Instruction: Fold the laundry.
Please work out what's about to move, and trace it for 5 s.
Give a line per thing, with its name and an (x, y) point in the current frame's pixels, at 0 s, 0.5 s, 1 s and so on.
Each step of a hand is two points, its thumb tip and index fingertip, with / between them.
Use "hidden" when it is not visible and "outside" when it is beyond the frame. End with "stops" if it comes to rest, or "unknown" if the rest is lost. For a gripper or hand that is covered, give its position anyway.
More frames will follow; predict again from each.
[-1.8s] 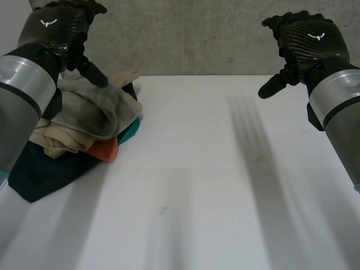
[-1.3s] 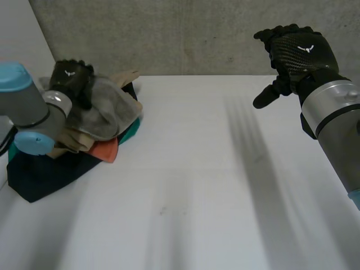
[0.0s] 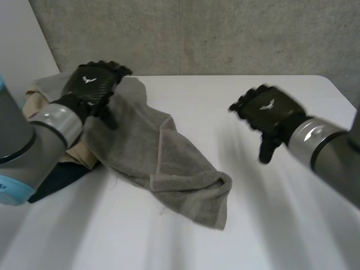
gray towel: (142, 149) (165, 163) (189, 176) (213, 190) (216, 184) (219, 177) (219, 176) (220, 176) (222, 133) (224, 79) (224, 53)
left robot hand: (115, 127)/(130, 73) (134, 134)/(149, 89) (154, 141)/(167, 105) (173, 147)/(185, 121) (173, 146)/(187, 112) (173, 145)/(189, 104) (149, 177)/(157, 127) (138, 194)/(142, 163) outside outside outside
right robot hand: (264, 161)/(231, 109) (261, 174)/(233, 119) (258, 187)/(235, 130) (255, 199)/(237, 141) (259, 176)/(237, 128) (262, 154)/(237, 114) (255, 201)/(248, 146) (239, 204)/(235, 170) outside outside outside

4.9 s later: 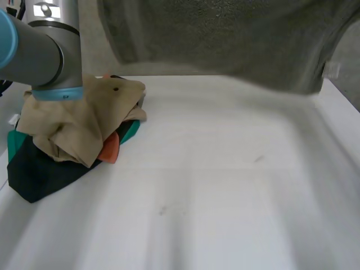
gray towel: (225, 37) (221, 120) (229, 168) (234, 114) (231, 20) (232, 142) (239, 181) (242, 167) (242, 167) (249, 167) (235, 172)
left robot hand: outside (119, 164)/(135, 135) (121, 179)/(139, 152) (128, 111)/(139, 87) (117, 25)/(118, 3) (126, 180)/(142, 153) (138, 169)/(153, 148) (156, 129)/(168, 107) (159, 148)/(172, 116) (156, 152)/(171, 115) (139, 152)/(157, 102)
right robot hand: outside (314, 160)/(300, 143) (340, 177)/(326, 159) outside outside (348, 169)/(334, 151) (350, 166)/(335, 148) (330, 147)/(313, 107) (351, 191)/(336, 157) (359, 179)/(357, 165) (295, 156)/(271, 123)

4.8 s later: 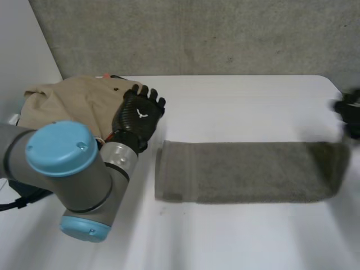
gray towel: (253, 172) (209, 172) (217, 173) (204, 175) (193, 178) (192, 178) (202, 174) (257, 151) (311, 127) (344, 114) (344, 114)
left robot hand: (144, 149)/(163, 101) (132, 156)/(149, 103) (134, 159)/(153, 105) (161, 176)/(177, 122) (177, 197)/(184, 144) (174, 183)/(195, 127) (214, 174)/(261, 113) (221, 167)/(269, 102) (227, 160)/(277, 92) (204, 141)/(247, 72) (136, 102)/(159, 39)
right robot hand: (349, 135)/(334, 107) (214, 187)/(176, 147) (273, 173)/(258, 146) (240, 182)/(226, 143) (212, 193)/(200, 147) (229, 192)/(215, 140) (213, 220)/(199, 166) outside outside outside outside

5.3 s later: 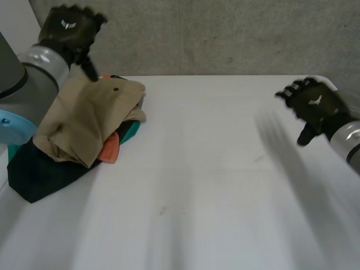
tan shorts: (82, 116) (143, 105) (204, 93) (218, 173) (217, 180) (217, 180) (217, 180) (217, 180) (217, 180) (217, 180) (219, 146)
orange towel: (96, 115) (96, 115) (96, 115) (96, 115) (96, 115) (95, 114) (64, 107) (46, 107) (48, 110) stops
black garment: (69, 146) (69, 146) (69, 146) (69, 146) (69, 146) (69, 146) (58, 136) (56, 134) (60, 137) stops
green garment: (73, 125) (73, 125) (73, 125) (73, 125) (73, 125) (73, 125) (70, 128) (67, 130) stops
left robot hand: (95, 79)/(106, 20) (116, 51)/(128, 11) (138, 22)/(151, 3) (158, 135)/(171, 93) (132, 151)/(143, 101) (115, 142)/(125, 110) (85, 122)/(91, 101) (70, 109)/(72, 81) (123, 147)/(133, 101) (170, 168)/(178, 125) (154, 106)/(161, 77)
right robot hand: (301, 143)/(277, 94) (299, 153)/(282, 103) (297, 163)/(287, 111) (305, 158)/(289, 102) (273, 187)/(252, 132) (259, 203)/(237, 151) (263, 204)/(242, 152) (264, 199)/(244, 146) (265, 185)/(245, 131) (258, 173)/(241, 140) (293, 94)/(272, 58)

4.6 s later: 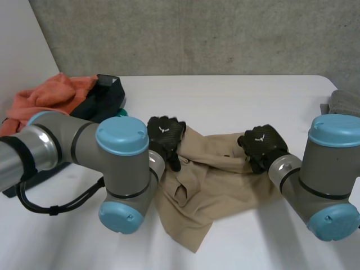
tan shorts: (217, 180) (219, 138) (225, 107) (220, 143) (218, 145) (218, 145) (218, 145) (218, 145) (218, 145) stops
left robot hand: (177, 169)/(184, 128) (148, 90)/(155, 65) (128, 16)/(139, 3) (169, 51)/(171, 5) (162, 207)/(181, 159) (161, 209)/(182, 162) (160, 210)/(182, 164) (160, 213)/(182, 170) (163, 219)/(181, 183) (161, 216)/(179, 182) (158, 214)/(177, 180)
right robot hand: (256, 171)/(240, 143) (303, 74)/(280, 37) (318, 22)/(310, 6) (267, 67)/(264, 14) (308, 173)/(278, 132) (305, 175)/(278, 138) (301, 178)/(277, 144) (297, 178)/(277, 149) (291, 172)/(276, 151) (290, 173)/(274, 152) (289, 173)/(272, 153)

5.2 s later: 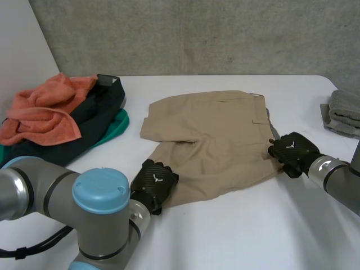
tan shorts: (215, 144) (221, 157) (228, 169) (228, 162) (224, 158) (242, 164) (235, 170) (225, 172) (224, 174) (220, 173) (217, 169)
left robot hand: (157, 213)/(177, 180) (156, 193)/(175, 161) (155, 174)/(174, 143) (160, 136)/(175, 102) (164, 144)/(180, 99) (165, 145)/(181, 92) (165, 130)/(179, 72) (201, 143)/(217, 89) (197, 202)/(206, 156) (227, 132)/(271, 68) (236, 153)/(284, 89)
right robot hand: (289, 173)/(272, 154) (298, 178)/(280, 157) (308, 183)/(288, 161) (303, 167)/(287, 141) (295, 184)/(280, 149) (321, 167)/(307, 139) (267, 160)/(240, 122) (248, 158)/(228, 111) (260, 184)/(240, 144) (255, 216)/(222, 163) (246, 192)/(227, 159)

